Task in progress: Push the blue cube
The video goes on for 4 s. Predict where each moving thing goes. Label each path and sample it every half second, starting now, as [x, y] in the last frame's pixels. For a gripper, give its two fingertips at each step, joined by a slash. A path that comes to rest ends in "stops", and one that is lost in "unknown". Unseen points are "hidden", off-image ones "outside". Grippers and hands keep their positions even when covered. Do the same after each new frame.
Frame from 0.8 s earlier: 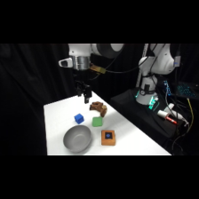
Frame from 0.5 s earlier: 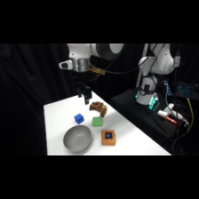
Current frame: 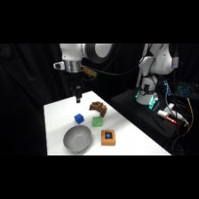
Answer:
gripper: [74, 95]/[78, 102] [69, 95]/[70, 99] [70, 99]/[70, 99] [72, 104]/[72, 105] [76, 110]/[76, 111] [78, 115]/[78, 116] [78, 116]/[78, 117] [77, 111]/[77, 111] [77, 98]/[77, 99]

